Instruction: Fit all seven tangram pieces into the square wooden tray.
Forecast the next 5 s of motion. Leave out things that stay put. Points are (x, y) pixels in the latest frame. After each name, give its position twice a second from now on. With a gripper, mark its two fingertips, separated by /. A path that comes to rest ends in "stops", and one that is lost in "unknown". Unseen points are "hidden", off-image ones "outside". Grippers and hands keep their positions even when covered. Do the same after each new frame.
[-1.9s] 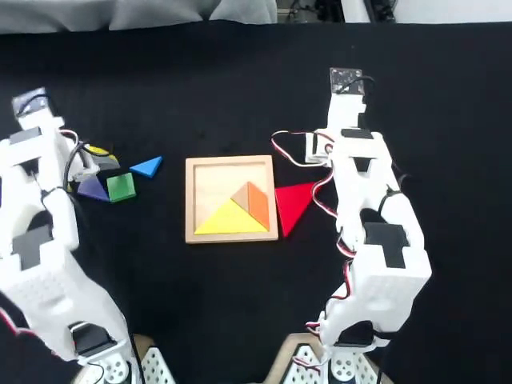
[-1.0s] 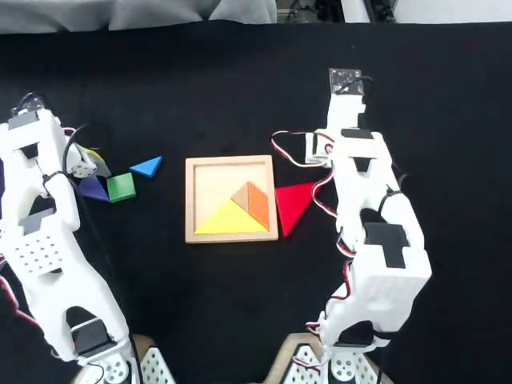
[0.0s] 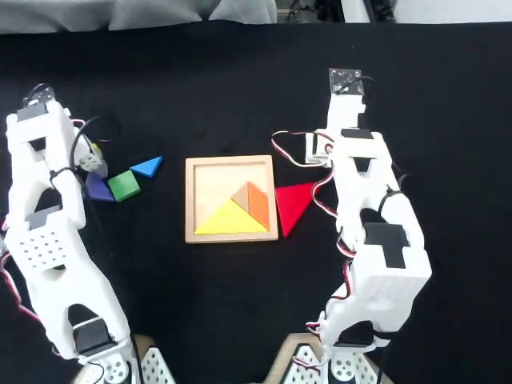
green square: (123, 186) (122, 179) (120, 176) (118, 176) (118, 176) (119, 177) (120, 177) (123, 176) (133, 171) stops
left gripper: (106, 177)/(80, 194) (114, 176)/(77, 196) (116, 175)/(73, 197) (110, 177)/(68, 201) (105, 178)/(65, 204) (104, 178)/(68, 202) (104, 178)/(74, 200) (109, 178)/(78, 199) (121, 180)/(81, 204) (118, 181)/(84, 204) (110, 184)/(80, 199)

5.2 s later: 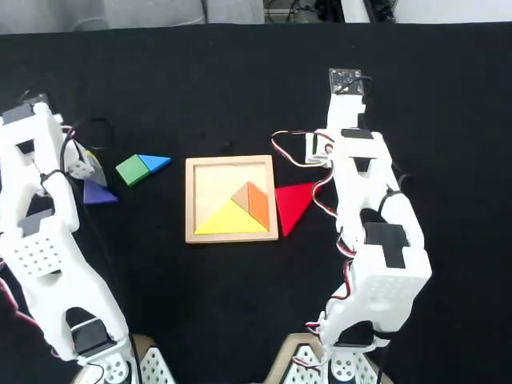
purple triangle: (97, 194) (96, 194) (98, 192) (99, 190) (111, 168) (216, 159) (259, 171) (260, 174) (255, 173) stops
left gripper: (106, 186)/(76, 196) (118, 180)/(79, 203) (114, 184)/(82, 204) (112, 184)/(86, 199) (122, 177)/(99, 174) (207, 171)/(200, 155) (244, 179)/(243, 163) (245, 182)/(245, 165) (241, 183)/(241, 164) stops
right gripper: (339, 169)/(351, 169) (339, 169)/(351, 169) (339, 169)/(351, 169) (339, 169)/(351, 169) (342, 169)/(354, 169) (372, 169)/(384, 172) (382, 169)/(393, 174) stops

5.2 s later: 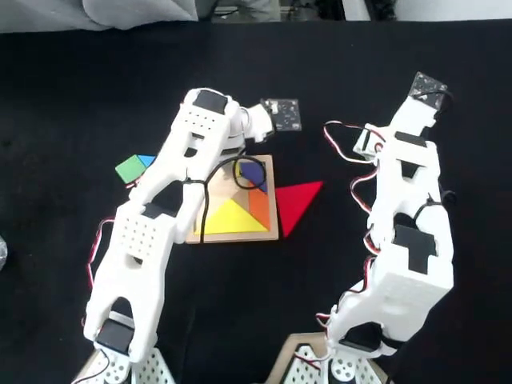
left gripper: (238, 178)/(239, 162) (242, 183)/(241, 162) (217, 150)/(202, 140) (176, 178)/(154, 167) (139, 189)/(120, 175) (145, 191)/(120, 173) (147, 193)/(121, 171) (137, 183)/(120, 167) (143, 177)/(119, 159) (143, 182)/(121, 161) (141, 186)/(124, 164)

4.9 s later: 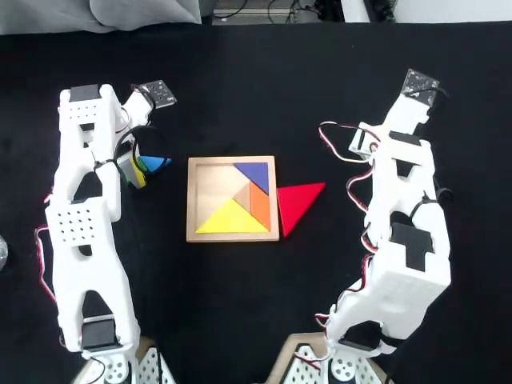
green square: (132, 170) (141, 169) (192, 168) (223, 179) (227, 181) (230, 182) (232, 182) stops
left gripper: (142, 187)/(123, 165) (149, 180)/(135, 161) (202, 178)/(186, 159) (234, 189)/(215, 170) (230, 191)/(213, 171) (226, 193)/(210, 171) (219, 188)/(203, 167) (208, 172)/(188, 156) (197, 156)/(173, 144) (160, 164)/(146, 149) (142, 170)/(130, 154)

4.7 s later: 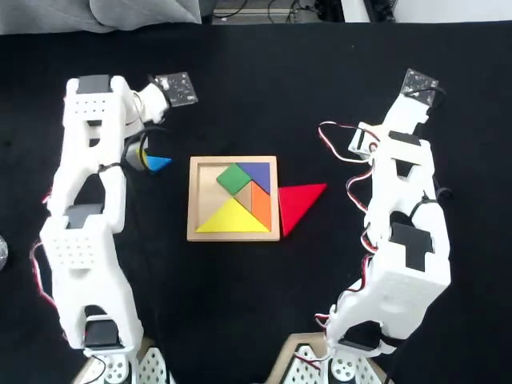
left gripper: (143, 170)/(134, 153) (142, 170)/(128, 155) (140, 171)/(122, 157) (160, 173)/(139, 160) (167, 182)/(146, 165) (163, 186)/(148, 168) (162, 186)/(150, 169) (163, 181)/(153, 168) (167, 154)/(158, 145) (186, 164)/(179, 152) (205, 174)/(201, 160)

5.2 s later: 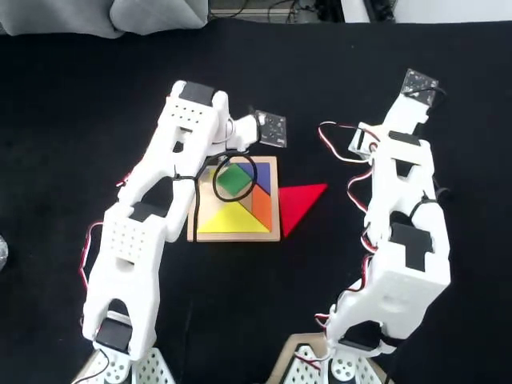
small blue triangle: hidden hidden (213, 193) (214, 195) (217, 195) (217, 195) hidden (203, 180) hidden hidden hidden
left gripper: (212, 178)/(210, 163) (208, 187)/(206, 170) (203, 197)/(202, 177) (205, 209)/(205, 186) (213, 207)/(210, 187) (212, 210)/(210, 188) (210, 201)/(208, 184) (209, 175)/(206, 162) (206, 173)/(203, 160) (202, 192)/(197, 177) (198, 200)/(194, 185)

